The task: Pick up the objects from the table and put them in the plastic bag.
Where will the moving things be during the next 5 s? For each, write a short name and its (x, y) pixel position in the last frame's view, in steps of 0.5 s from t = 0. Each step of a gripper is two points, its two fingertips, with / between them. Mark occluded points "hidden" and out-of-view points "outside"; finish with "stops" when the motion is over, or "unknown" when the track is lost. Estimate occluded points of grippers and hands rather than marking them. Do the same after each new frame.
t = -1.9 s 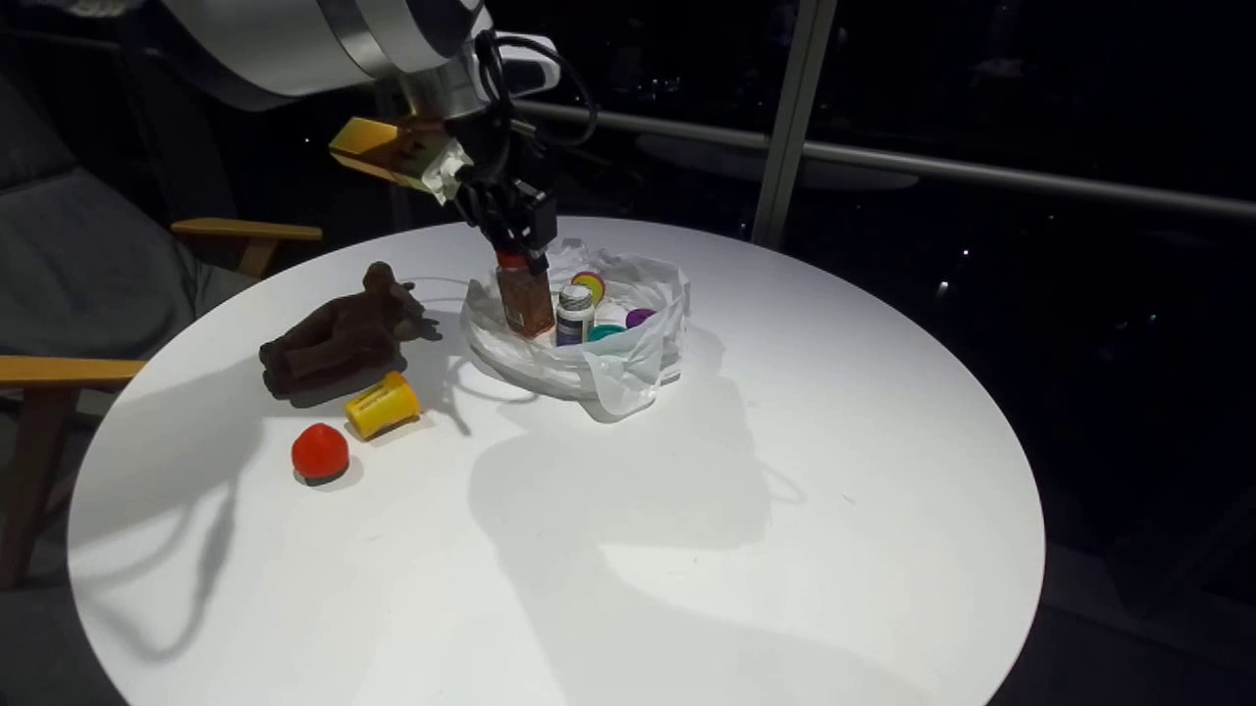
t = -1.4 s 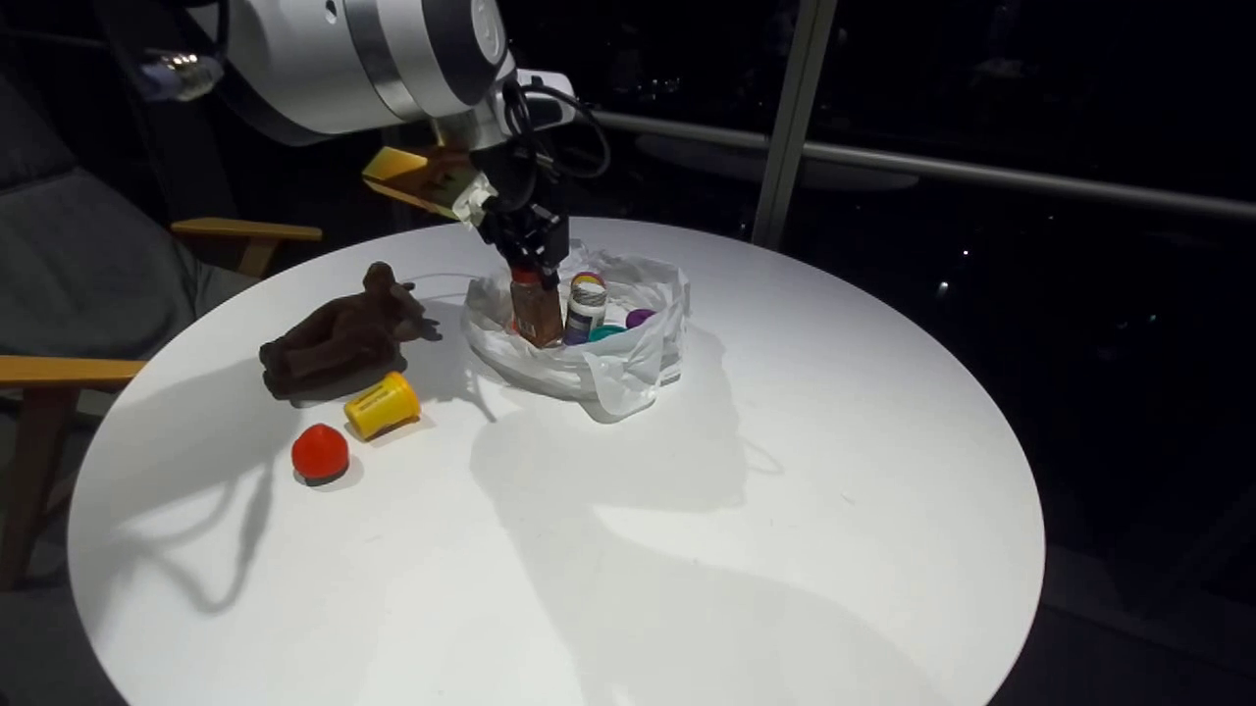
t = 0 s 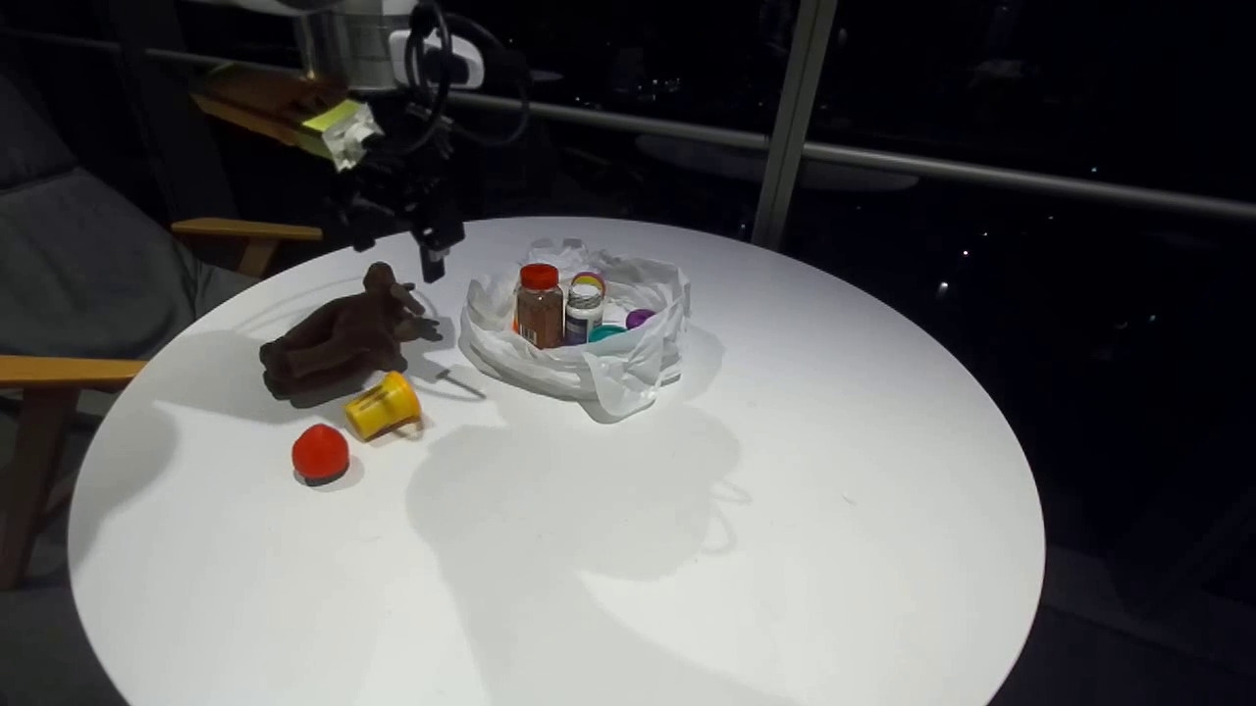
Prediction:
yellow plastic cup: (383, 406) (383, 406) (394, 406) (468, 296) (511, 270) (545, 269) (578, 269) (535, 309) stops
gripper: (434, 277)/(368, 250) (410, 410)/(342, 381) (410, 420)/(376, 406) (477, 331)/(448, 323) (594, 184)/(567, 178) (595, 266)/(574, 258) (598, 264)/(571, 253) (611, 222)/(557, 204) (593, 180)/(534, 157) (465, 241)/(399, 212) (365, 373)/(304, 338)

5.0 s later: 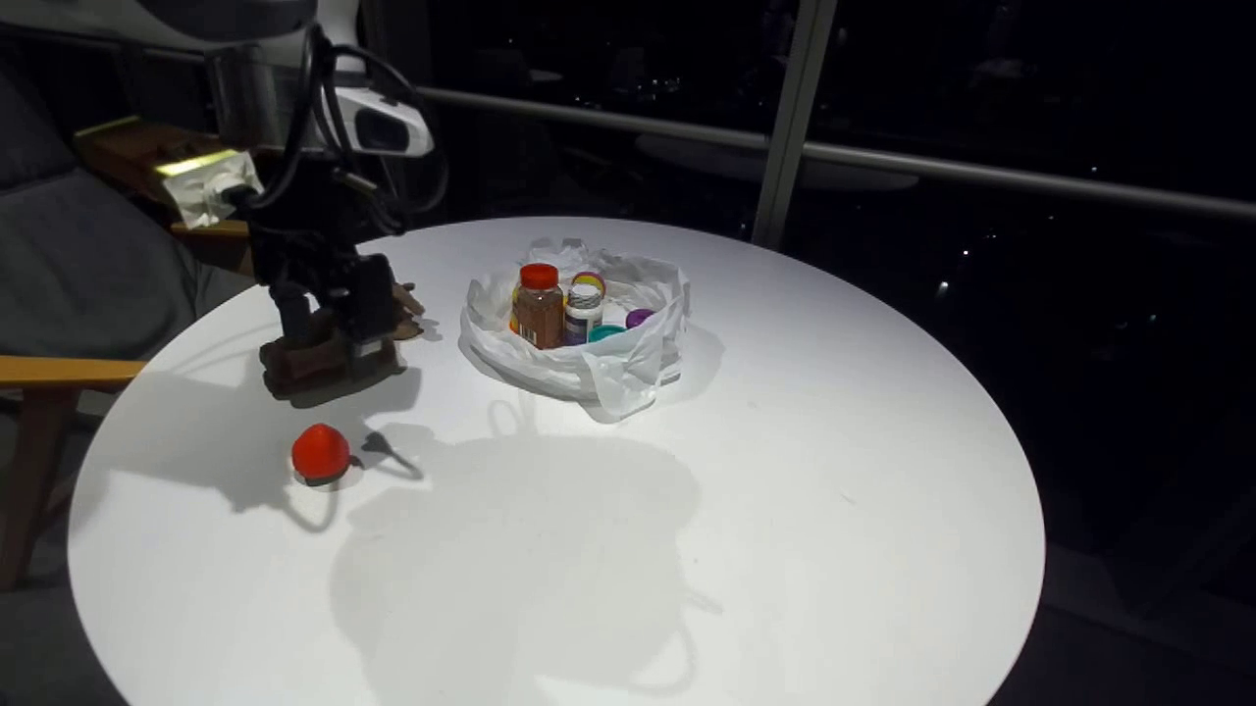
red toy strawberry: (320, 451) (320, 451) (322, 455) (408, 372) (494, 288) (559, 271) (607, 255) (628, 285) (618, 303) stops
gripper: (365, 373)/(304, 338) (349, 471)/(295, 429) (353, 475)/(323, 448) (367, 459)/(344, 437) (516, 290)/(491, 273) (578, 290)/(556, 271) (629, 257)/(607, 239) (647, 297)/(625, 281) (669, 282)/(623, 251) (627, 194)/(578, 164) (429, 166)/(374, 136)

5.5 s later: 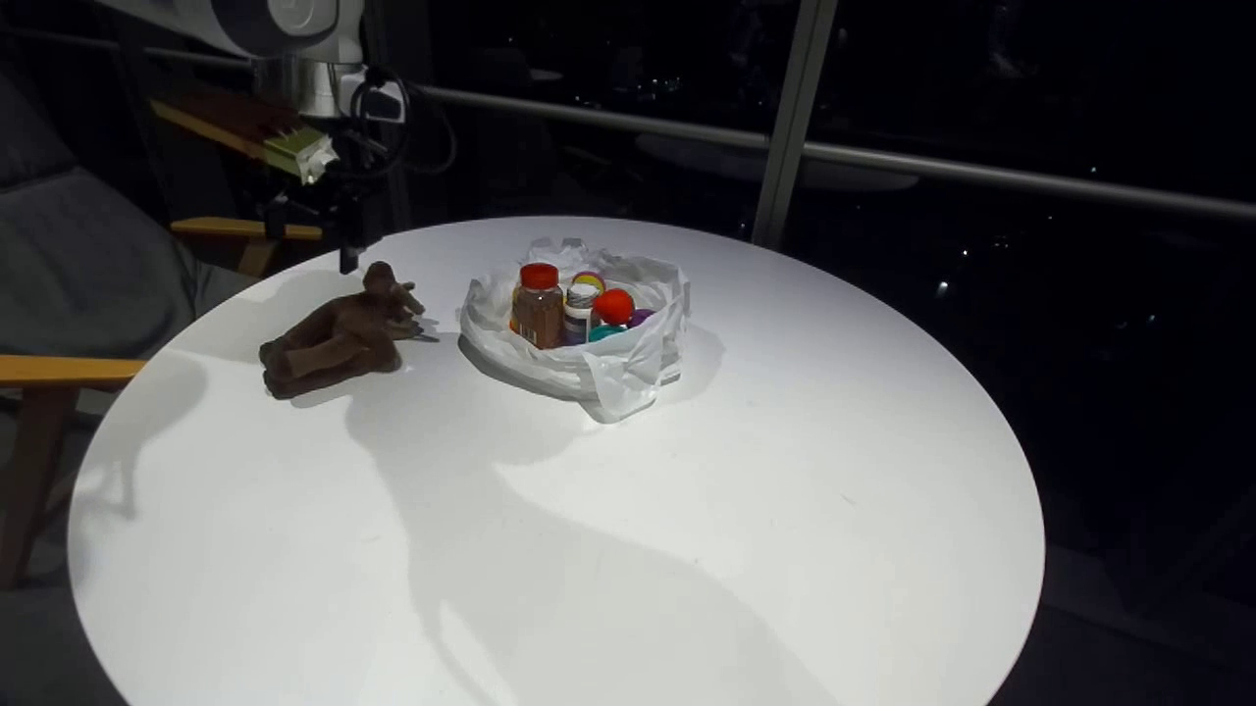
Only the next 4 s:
brown plush moose: (345, 335) (345, 335) (350, 335) (373, 320) (420, 280) (523, 229) (567, 235) (581, 267) (584, 278)
gripper: (348, 268)/(280, 240) (354, 303)/(276, 297) (391, 309)/(318, 321) (382, 330)/(349, 337) (429, 269)/(418, 269) (548, 189)/(539, 191) (578, 227)/(569, 229) (607, 212)/(565, 223) (622, 177)/(556, 196)

